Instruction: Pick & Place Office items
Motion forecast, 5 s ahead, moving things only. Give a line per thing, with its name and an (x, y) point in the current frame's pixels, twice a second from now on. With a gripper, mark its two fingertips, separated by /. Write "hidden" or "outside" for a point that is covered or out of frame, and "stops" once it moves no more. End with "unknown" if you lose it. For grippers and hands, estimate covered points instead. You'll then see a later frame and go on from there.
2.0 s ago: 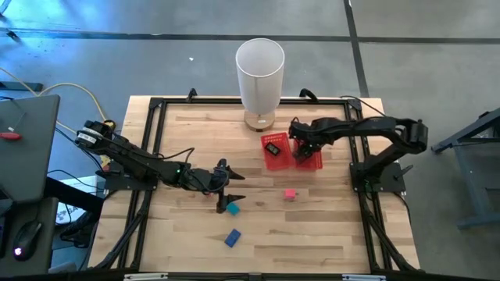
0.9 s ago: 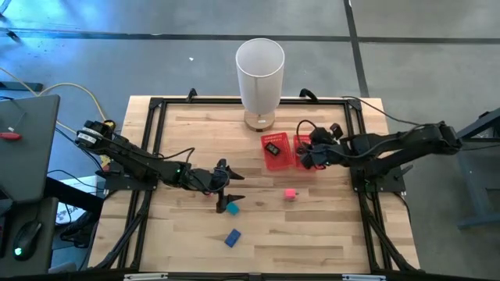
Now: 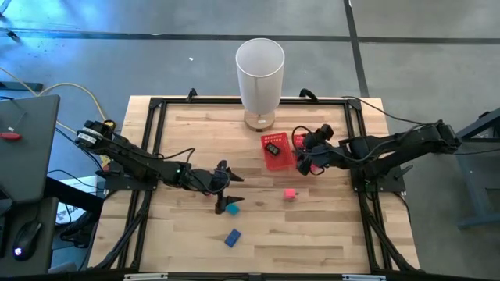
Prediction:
robot's left gripper: (245, 182)/(245, 199) (236, 182)/(234, 199) (224, 177)/(223, 194) (214, 175)/(214, 191) (213, 174)/(212, 190) (213, 177)/(212, 193) (213, 179)/(210, 195) (212, 183)/(209, 198) (213, 184)/(211, 199) (212, 186)/(209, 202) (210, 186)/(207, 202)
robot's right gripper: (291, 151)/(301, 137) (288, 162)/(298, 144) (285, 169)/(293, 151) (284, 172)/(291, 154) stops

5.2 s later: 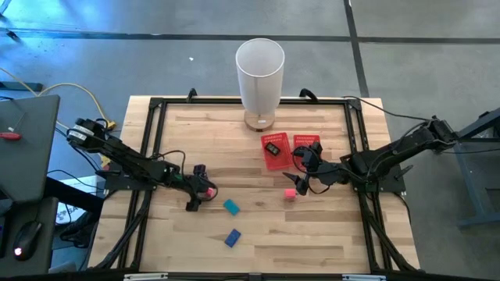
pink eraser: (209, 191) (208, 194) (213, 187) (220, 180) (222, 170) (234, 175) (240, 177) (242, 177) (245, 176) (246, 176) (249, 175)
robot's left gripper: (209, 188)/(207, 201) (209, 191)/(207, 197) (215, 185)/(215, 191) (226, 176)/(226, 182) (224, 162)/(227, 168) (238, 170)/(240, 174) (243, 172)/(245, 176) (246, 172)/(248, 177) (248, 172)/(250, 177) (250, 171)/(252, 176) (253, 170)/(255, 175)
robot's right gripper: (283, 172)/(290, 154) (283, 172)/(290, 154) (282, 177)/(288, 159) (279, 176)/(286, 159) (274, 171)/(283, 155) (263, 178)/(269, 160) (261, 178)/(267, 161) (260, 183)/(264, 166) (259, 184)/(262, 167) (252, 183)/(255, 168) (252, 183)/(255, 168)

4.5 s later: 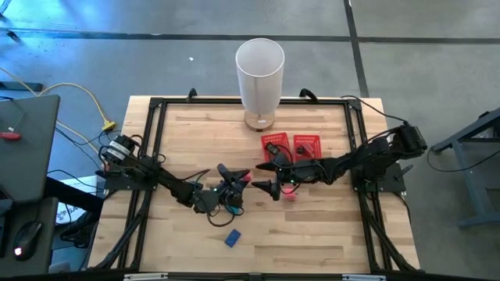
pink eraser: (246, 176) (249, 175) (252, 175) (255, 176) (258, 176) (258, 175) (258, 175) (258, 175) (259, 175) (271, 167) (289, 161)
robot's left gripper: (250, 171)/(252, 176) (253, 170)/(255, 175) (260, 173)/(261, 178) (260, 173)/(261, 178) (260, 173)/(261, 178) (260, 173)/(261, 178) (260, 171)/(262, 178) (261, 173)/(263, 180) (261, 171)/(263, 183) (259, 179)/(262, 192) (257, 173)/(261, 185)
robot's right gripper: (252, 183)/(255, 168) (252, 183)/(255, 168) (252, 183)/(256, 168) (252, 183)/(256, 168) (253, 179)/(255, 172) (254, 178)/(255, 173) (254, 178)/(255, 173) (254, 178)/(256, 173) (255, 178)/(256, 173) (262, 171)/(264, 166) (289, 162)/(292, 158)

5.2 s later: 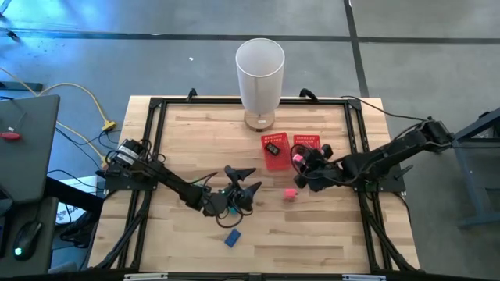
robot's left gripper: (257, 169)/(262, 182) (255, 166)/(262, 179) (256, 167)/(263, 181) (264, 177)/(267, 193) (265, 177)/(266, 194) (265, 178)/(266, 195) (264, 178)/(264, 195) (259, 180)/(258, 197) (242, 199)/(235, 215) (237, 197)/(229, 211) (234, 198)/(227, 211)
robot's right gripper: (295, 161)/(299, 157) (303, 161)/(307, 157) (306, 159)/(310, 155) (303, 160)/(307, 156) (301, 159)/(305, 155) (299, 158)/(304, 153) (295, 162)/(302, 152) (294, 160)/(300, 150) (290, 165)/(295, 153) (288, 170)/(293, 158) (288, 170)/(292, 158)

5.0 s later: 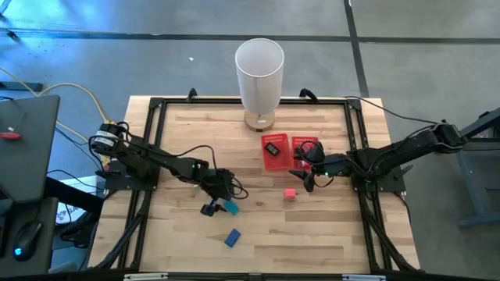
robot's right gripper: (288, 170)/(292, 158) (288, 170)/(292, 158) (288, 170)/(292, 158) (288, 170)/(293, 158) (287, 169)/(291, 158) (287, 172)/(291, 160) (285, 178)/(289, 166) (280, 189)/(282, 176) (279, 193)/(280, 180) (280, 200)/(280, 186) (282, 203)/(280, 189)

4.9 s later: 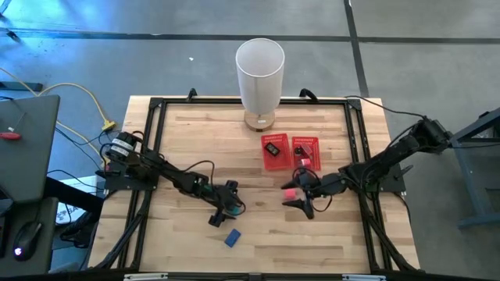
teal eraser: (231, 208) (231, 208) (231, 208) (231, 208) (231, 208) (231, 208) (230, 210) (231, 208) (230, 203) (228, 198) (230, 192)
robot's left gripper: (233, 206)/(227, 219) (229, 205)/(223, 219) (230, 207)/(224, 220) (231, 207)/(225, 220) (234, 209)/(228, 222) (235, 209)/(229, 221) (234, 212)/(231, 218) (235, 207)/(233, 214) (235, 204)/(234, 211) (236, 196)/(236, 203) (240, 187)/(240, 195)

